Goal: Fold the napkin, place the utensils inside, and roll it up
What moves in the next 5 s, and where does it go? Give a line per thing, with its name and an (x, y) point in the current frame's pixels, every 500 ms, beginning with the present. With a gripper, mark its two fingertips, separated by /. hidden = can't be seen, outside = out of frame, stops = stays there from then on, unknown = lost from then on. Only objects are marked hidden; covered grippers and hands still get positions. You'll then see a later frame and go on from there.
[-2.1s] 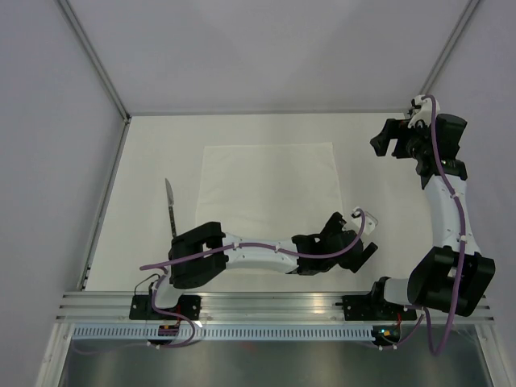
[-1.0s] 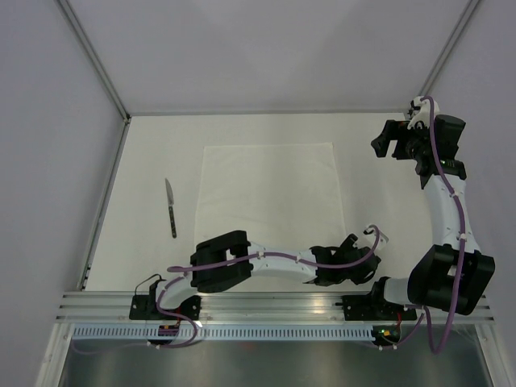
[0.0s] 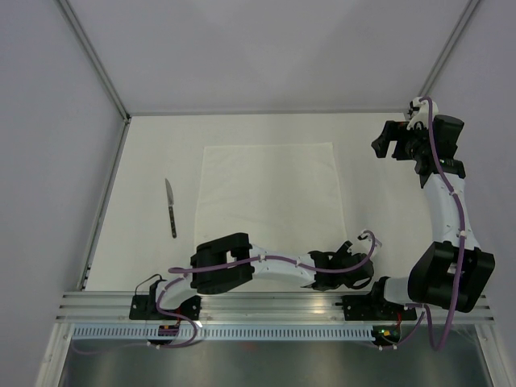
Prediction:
white cloth napkin: (269, 208) (269, 208) (270, 209) (272, 210) (268, 206) (261, 199) (257, 194) (252, 190) (250, 188) stops
robot's left gripper: (344, 263)/(354, 272) (349, 266)/(353, 269) (350, 267)/(352, 268) (355, 268)/(355, 268) (348, 231)/(348, 231) (303, 175)/(303, 175) (275, 152)/(275, 152) (252, 143)/(252, 143) (243, 140)/(243, 140) (234, 132)/(234, 132) (229, 133)/(229, 133)
robot's right gripper: (374, 143)/(400, 143) (374, 143)/(400, 142) (374, 143)/(400, 142) (374, 143)/(400, 142) (374, 144)/(399, 143) (371, 147)/(395, 146) (359, 138)/(379, 136) (347, 147)/(365, 146) (345, 149)/(363, 148) stops

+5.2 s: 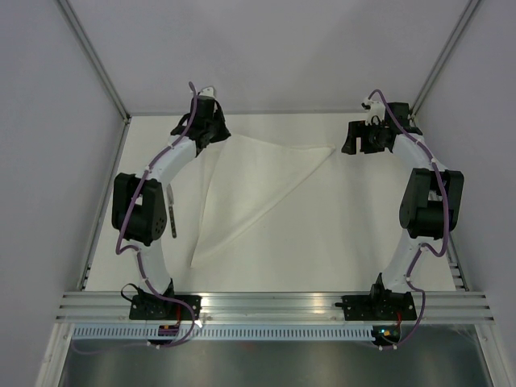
robot's left gripper: (228, 133)/(228, 133) (224, 133)/(224, 133) (218, 134)/(218, 134) (218, 137)/(218, 137) (214, 143)/(214, 143) (213, 141)/(213, 141) (210, 135)/(210, 135) (208, 143)/(208, 143) (203, 147)/(203, 147) (193, 152)/(208, 146) (209, 163)/(221, 158)
robot's right gripper: (344, 150)/(362, 148) (344, 150)/(362, 148) (344, 150)/(362, 148) (344, 151)/(363, 149) (345, 154)/(362, 151) (345, 154)/(362, 151) (344, 155)/(362, 153) (345, 156)/(363, 153) (345, 156)/(363, 153) (343, 157)/(360, 154) (331, 140)/(345, 141)

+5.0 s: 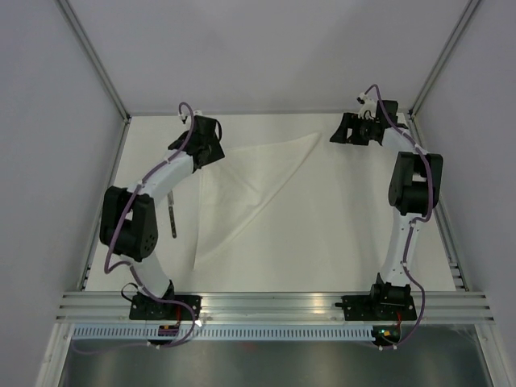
white cloth napkin: (241, 185) (241, 185) (242, 186) (242, 188) (245, 189) (253, 188) (257, 188) stops
robot's left gripper: (205, 160)/(218, 155) (224, 207)/(229, 204) (226, 211)/(228, 209) (228, 212)/(228, 212) (229, 213)/(229, 213) (231, 219)/(231, 219) (244, 187)/(247, 185) (254, 168)/(254, 168) (261, 162)/(261, 162) (247, 171)/(248, 170) (228, 171)/(233, 165)
robot's right gripper: (332, 140)/(346, 141) (313, 140)/(325, 143) (308, 138)/(319, 142) (311, 139)/(316, 141) (320, 144)/(320, 144) (340, 149)/(340, 149) (337, 147)/(344, 150) (336, 138)/(338, 139) (317, 157)/(317, 157) (325, 159)/(325, 159) (327, 159)/(327, 159)

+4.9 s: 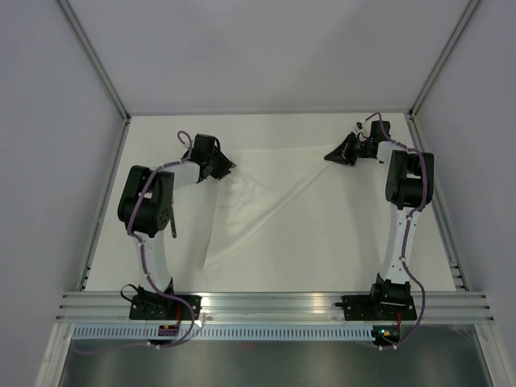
robot's left gripper: (230, 171)/(235, 166) (212, 175)/(220, 168) (209, 238)/(216, 233) (198, 254)/(207, 247) (204, 253)/(213, 246) (209, 251)/(209, 251) (208, 253)/(208, 253) (207, 256)/(207, 256) (199, 256)/(211, 249) (171, 209)/(185, 199) (167, 216)/(178, 211)
robot's right gripper: (326, 159)/(326, 159) (327, 158)/(327, 158) (327, 158)/(327, 158) (316, 157)/(316, 157) (317, 157)/(317, 157) (317, 158)/(317, 158) (317, 159)/(317, 159) (321, 158)/(321, 158) (321, 157)/(321, 157) (319, 147)/(319, 147) (330, 120)/(330, 120)

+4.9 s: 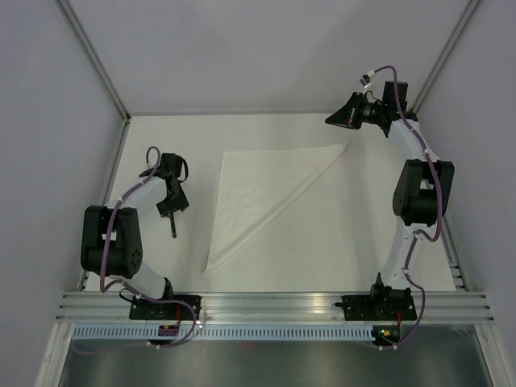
dark-handled knife: (171, 208) (172, 206) (184, 193) (213, 163) (249, 164) (283, 187) (282, 199) (283, 202) stops
robot's left gripper: (169, 215)/(180, 210) (169, 209)/(176, 206) (176, 201)/(177, 200) (184, 182)/(186, 181) (272, 160)/(274, 160) (285, 188)/(286, 189) (282, 200)/(283, 200) (284, 203)/(285, 204) stops
robot's right gripper: (327, 121)/(327, 121) (350, 122)/(350, 122) (358, 125)/(358, 125) (358, 128)/(358, 128) (360, 138)/(360, 138) (360, 143)/(360, 143) (359, 147)/(359, 147) (358, 148)/(358, 148) (358, 149)/(358, 149) (359, 151)/(359, 151) (356, 150)/(361, 153)

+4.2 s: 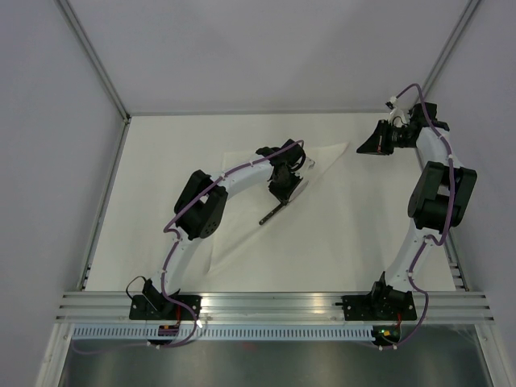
robot's left gripper: (285, 204)/(286, 204) (285, 204)/(286, 204) (286, 204)/(287, 204) (287, 204)/(287, 205) (287, 205)/(288, 206) (287, 205)/(288, 206) (288, 206)/(289, 206) (288, 206)/(289, 207) (287, 204)/(293, 209) (284, 192)/(294, 197) (236, 210)/(236, 210)
robot's right gripper: (358, 151)/(358, 151) (357, 151)/(360, 152) (355, 150)/(361, 154) (353, 149)/(360, 153) (347, 151)/(354, 155) (348, 147)/(353, 150) (348, 146)/(351, 148) (347, 151)/(347, 151) (344, 127)/(344, 127) (331, 131)/(331, 131) (310, 151)/(310, 151)

